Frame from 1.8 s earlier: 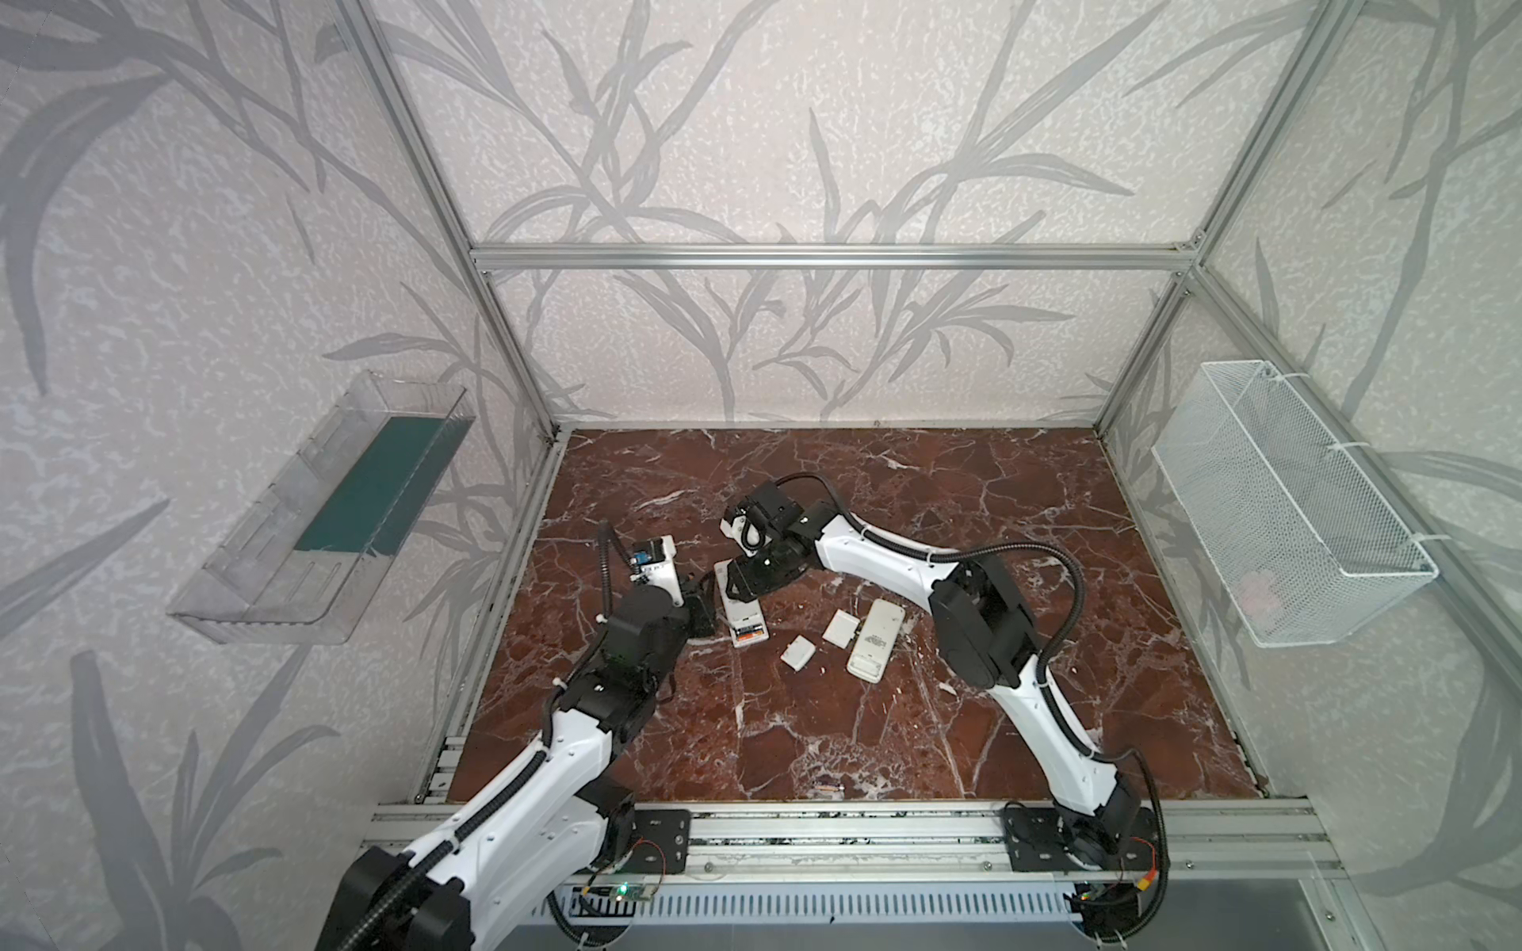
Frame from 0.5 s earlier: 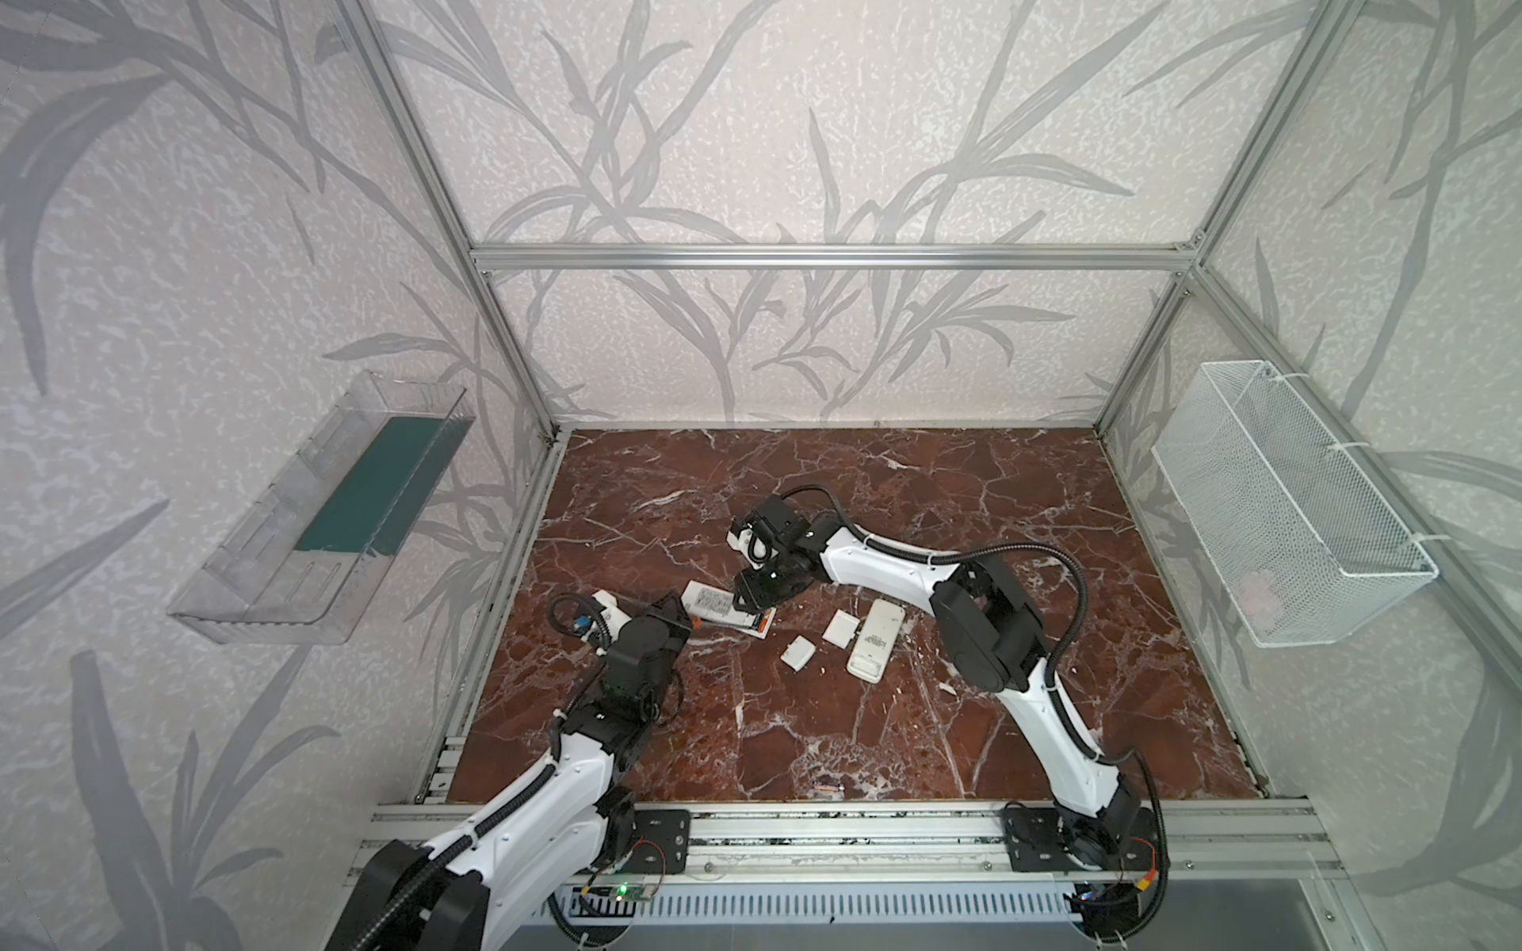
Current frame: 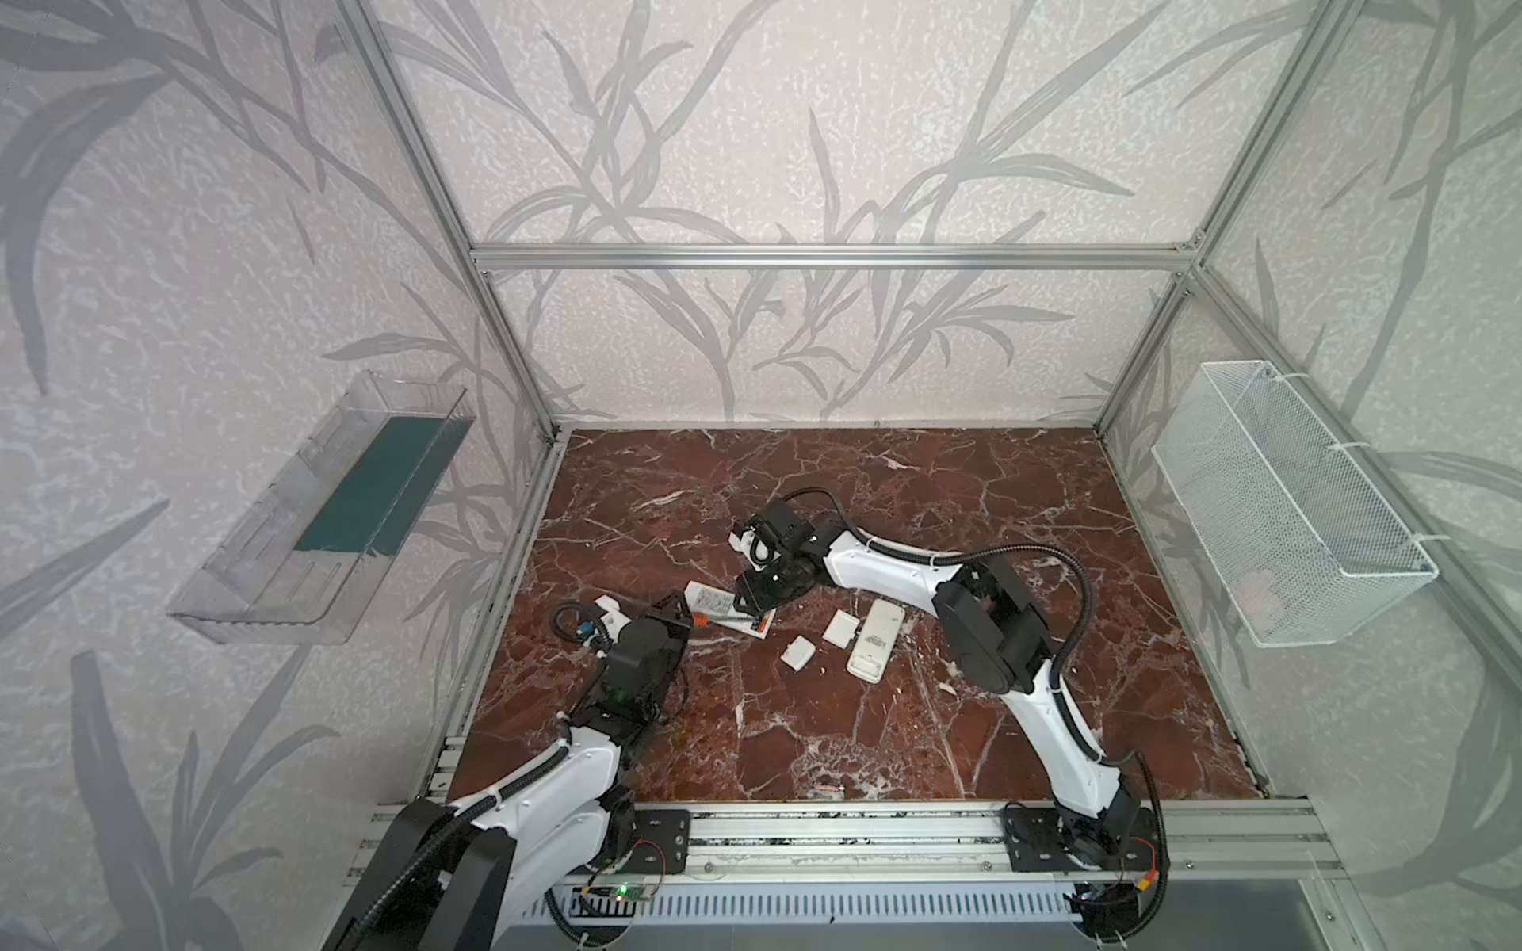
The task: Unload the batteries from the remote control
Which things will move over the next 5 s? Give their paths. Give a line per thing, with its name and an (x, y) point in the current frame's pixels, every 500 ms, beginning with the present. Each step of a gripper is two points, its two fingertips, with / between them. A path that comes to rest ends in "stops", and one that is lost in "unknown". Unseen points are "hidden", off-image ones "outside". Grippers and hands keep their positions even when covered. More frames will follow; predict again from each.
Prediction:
robot's left gripper: (675, 605)/(678, 594) (664, 590)/(671, 580) (653, 598)/(665, 589) (658, 569)/(669, 562) (660, 550)/(674, 545) (674, 567)/(687, 563) (674, 567)/(688, 563) (675, 563)/(689, 559) (680, 560)/(693, 557) (717, 582)/(732, 584) (698, 588)/(714, 588)
robot's right gripper: (738, 611)/(756, 603) (743, 612)/(765, 605) (778, 589)/(789, 585) (757, 616)/(767, 610) (743, 633)/(753, 628) (725, 593)/(743, 584) (722, 605)/(740, 597) stops

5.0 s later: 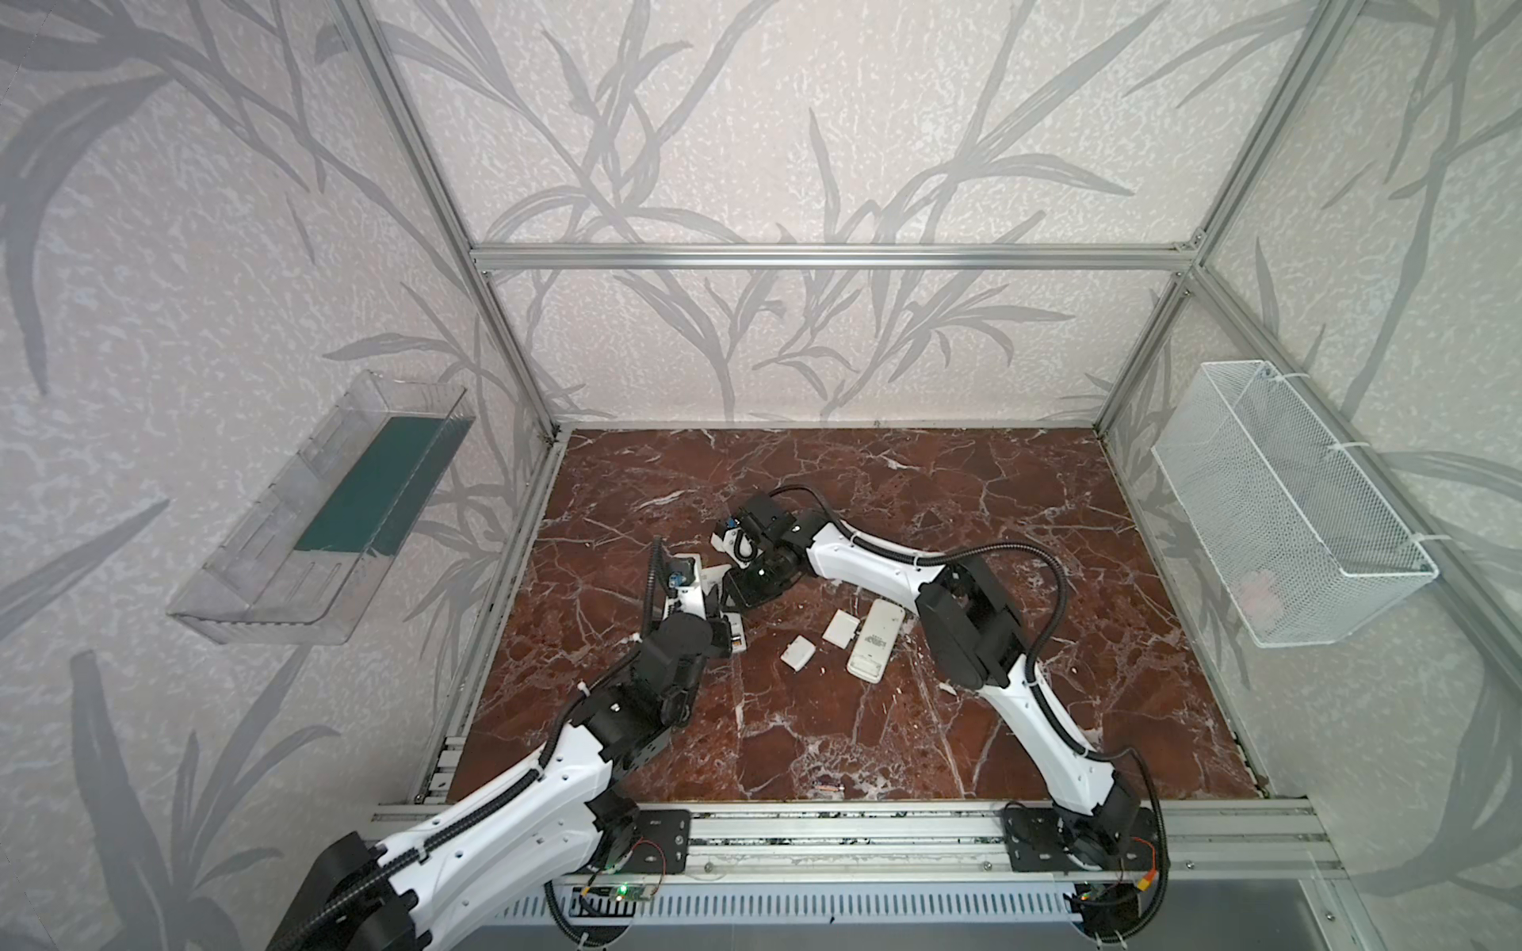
robot's left gripper: (698, 588)/(715, 588) (698, 583)/(714, 584) (697, 574)/(713, 575) (696, 577)/(711, 577) (698, 577)/(714, 577) (657, 593)/(668, 585) (636, 607)/(642, 597) (636, 614)/(640, 603) (654, 597)/(656, 587) (657, 576)/(666, 567) (694, 565)/(706, 563)

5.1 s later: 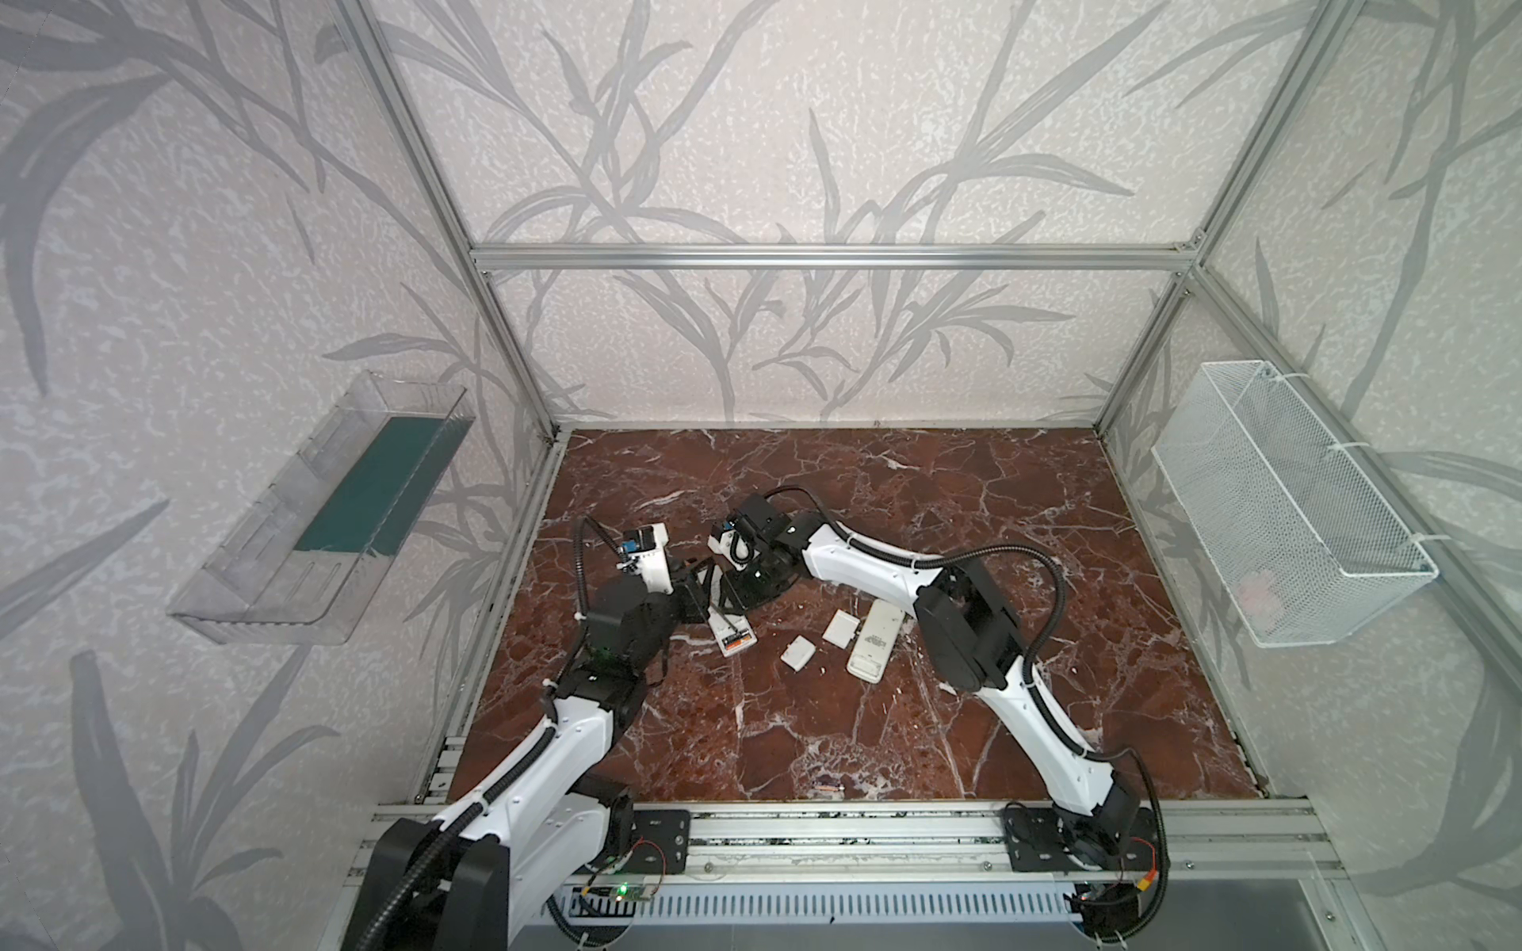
robot's left gripper: (700, 562)/(713, 562) (735, 570)/(746, 577) (750, 577)/(759, 587) (752, 578)/(761, 589) (749, 599)/(759, 607) (714, 574)/(727, 576) (694, 562)/(708, 561) (698, 562)/(711, 561) (690, 567)/(703, 566) (670, 593)/(682, 588) (648, 578)/(661, 572)
robot's right gripper: (723, 614)/(739, 606) (724, 613)/(739, 606) (727, 618)/(742, 611) (730, 617)/(745, 610) (736, 616)/(750, 610) (753, 619)/(769, 613) (757, 617)/(773, 611) (751, 618)/(766, 612) (732, 628)/(746, 621) (723, 631)/(738, 623) (725, 649)/(740, 641)

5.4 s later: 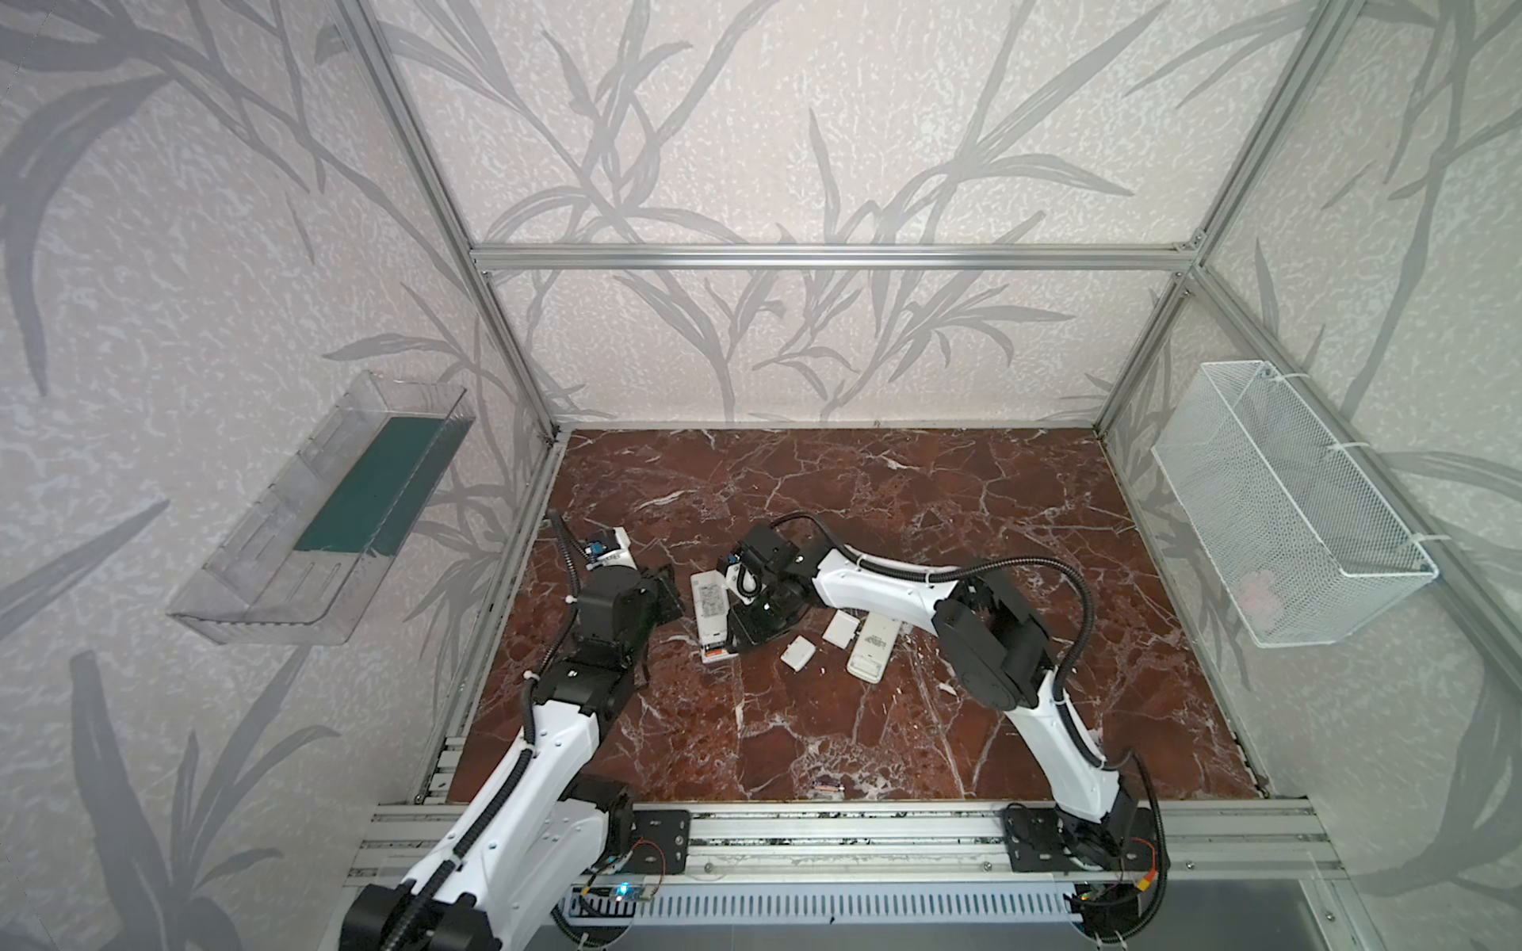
robot's right gripper: (728, 647)/(744, 639) (719, 613)/(735, 605) (715, 623)/(730, 614) stops

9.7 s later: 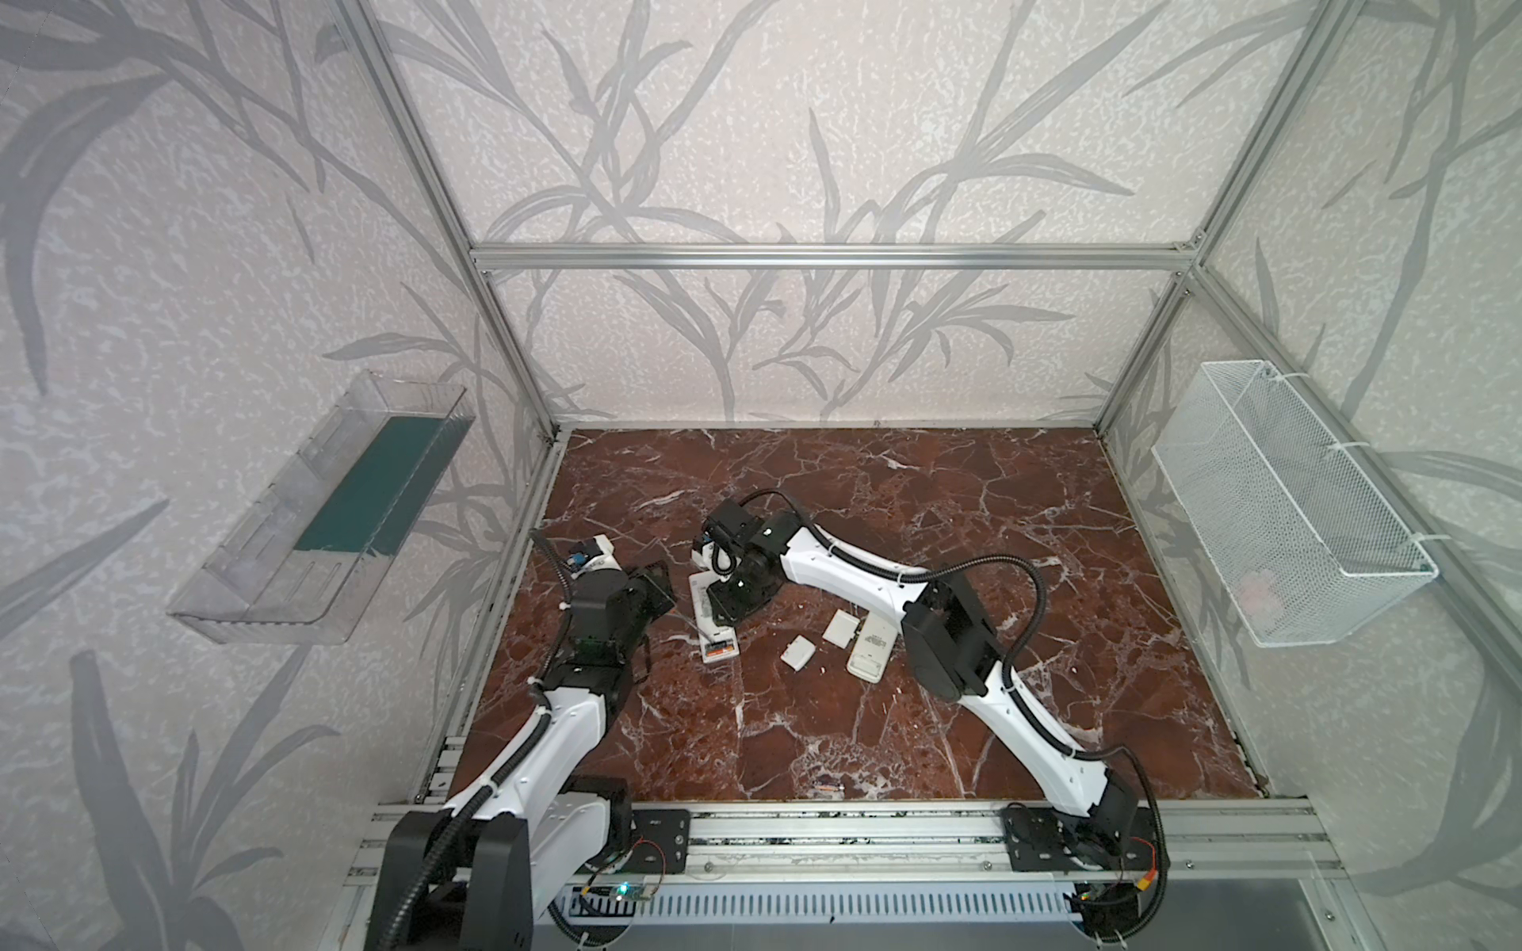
robot's left gripper: (655, 570)/(665, 563) (652, 573)/(663, 566) (653, 574)/(664, 567) (651, 565)/(662, 558) (648, 574)/(659, 568) (664, 564)/(674, 558) (641, 570)/(652, 563) (649, 569)/(659, 562) (659, 564)/(670, 558) (665, 547)/(675, 541) (678, 551)/(690, 548)

